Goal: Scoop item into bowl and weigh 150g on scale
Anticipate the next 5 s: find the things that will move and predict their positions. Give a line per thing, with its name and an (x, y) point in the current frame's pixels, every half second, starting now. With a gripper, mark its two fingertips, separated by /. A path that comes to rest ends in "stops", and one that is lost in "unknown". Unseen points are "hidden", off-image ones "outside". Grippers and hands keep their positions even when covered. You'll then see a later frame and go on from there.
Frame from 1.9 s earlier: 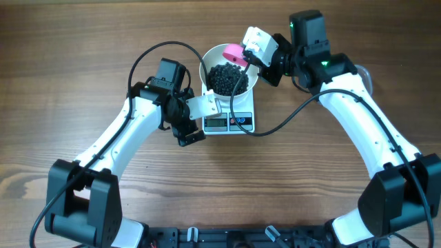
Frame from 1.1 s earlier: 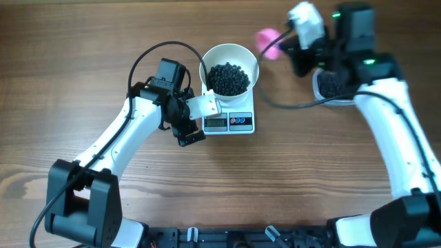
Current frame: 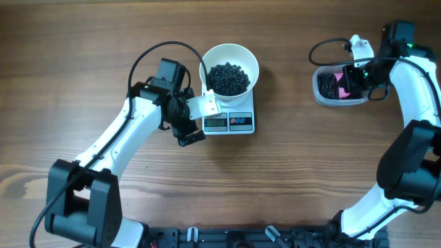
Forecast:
pink scoop with blue handle: (347, 85) (345, 85) (343, 87) (342, 85) (349, 87) (352, 85) (356, 80) (328, 64) (281, 47) (248, 46) (249, 44)
robot's right gripper: (339, 84)/(340, 84) (343, 82)/(343, 82) (339, 86)/(340, 86) (339, 82)/(339, 82) (356, 84)/(356, 84) (359, 80)/(359, 81) (368, 81)/(369, 81) (359, 63)/(359, 63) (290, 42)/(290, 42) (256, 49)/(257, 49) (255, 49)/(256, 49)

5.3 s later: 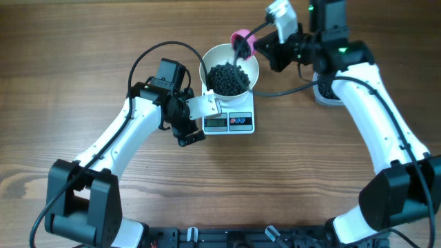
pink scoop with blue handle: (249, 43) (246, 47) (252, 51) (294, 49) (361, 75) (352, 86) (340, 84) (343, 83) (333, 70) (322, 57) (289, 49)
robot's right gripper: (255, 46)/(255, 45) (249, 48)/(249, 48) (249, 55)/(249, 55) (299, 46)/(299, 46) (371, 73)/(372, 74) (353, 85)/(354, 85) (343, 78)/(344, 78) (353, 82)/(353, 82) (373, 77)/(373, 77) (356, 58)/(356, 58) (300, 48)/(300, 48)

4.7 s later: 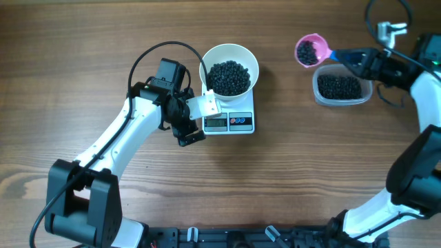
pink scoop with blue handle: (318, 52) (287, 46) (284, 39) (289, 30) (331, 41) (372, 72) (361, 83) (358, 83) (362, 75) (361, 74) (355, 79)
robot's right gripper: (333, 53)/(332, 53) (299, 43)/(299, 43) (300, 38)/(300, 38) (304, 31)/(304, 31) (347, 44)/(347, 45) (388, 72)/(388, 73) (373, 72)/(374, 73) (349, 75)/(350, 76) (358, 65)/(358, 65) (354, 56)/(355, 56) (351, 59)/(352, 59)

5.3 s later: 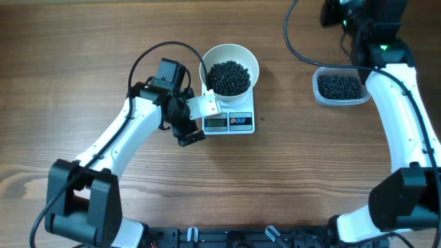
pink scoop with blue handle: hidden (242, 21) (233, 40) (246, 24) (307, 54) (342, 77) (349, 89) (348, 96) hidden hidden (348, 96)
white bowl of black beans: (229, 72) (229, 74) (235, 97) (250, 149) (251, 155) stops
robot's right gripper: outside (240, 25)/(240, 25) (235, 34)/(235, 34) (246, 23)/(247, 23) (323, 29)/(323, 29) (355, 75)/(355, 76) (347, 59)/(370, 79) (328, 41)/(341, 51) (264, 97)/(276, 95) (260, 117)/(272, 109) (259, 129)/(271, 122)

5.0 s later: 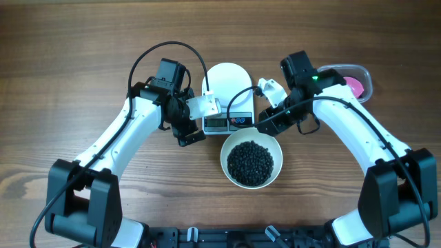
white bowl of black beans: (252, 158) (252, 158) (248, 155) (243, 150) (244, 141) (243, 121) (237, 91) (232, 80) stops
robot's right gripper: (259, 129)/(271, 122) (257, 134)/(268, 129) (259, 140)/(267, 136) (265, 137)/(265, 137) (262, 126)/(262, 126) (265, 104)/(265, 104) (262, 78)/(262, 78) (257, 68)/(257, 68) (254, 64)/(256, 63) (264, 50)/(270, 50) (252, 57)/(264, 63)

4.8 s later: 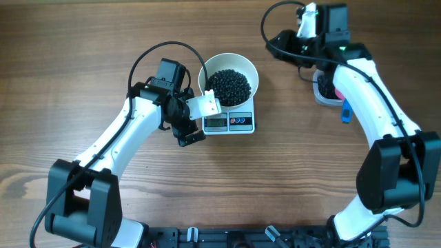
robot's right gripper: (266, 47)/(275, 51) (243, 69)/(259, 75) (242, 68)/(255, 72) (261, 48)/(275, 54) (247, 81)/(266, 86) (245, 86)/(265, 96) (236, 87)/(258, 107) (226, 74)/(246, 100) (243, 80)/(264, 105) (348, 72)/(360, 109) (343, 113)/(346, 148)

